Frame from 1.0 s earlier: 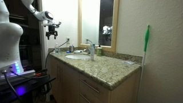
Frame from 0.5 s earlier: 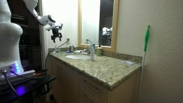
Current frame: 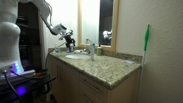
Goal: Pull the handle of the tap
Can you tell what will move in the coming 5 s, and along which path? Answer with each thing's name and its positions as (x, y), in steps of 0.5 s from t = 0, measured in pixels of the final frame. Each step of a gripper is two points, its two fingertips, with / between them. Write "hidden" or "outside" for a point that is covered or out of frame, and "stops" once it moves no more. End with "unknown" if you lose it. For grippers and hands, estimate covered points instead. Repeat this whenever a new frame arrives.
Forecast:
black robot gripper: (69, 47)/(75, 46) (71, 48)/(76, 46) (78, 48)/(81, 47) (81, 48)/(82, 47) (87, 47)/(86, 46) (88, 46)/(87, 46) (88, 48)/(87, 47) (87, 48)/(87, 47) (87, 48)/(86, 47) (88, 46)/(87, 45) (90, 40)/(89, 39)

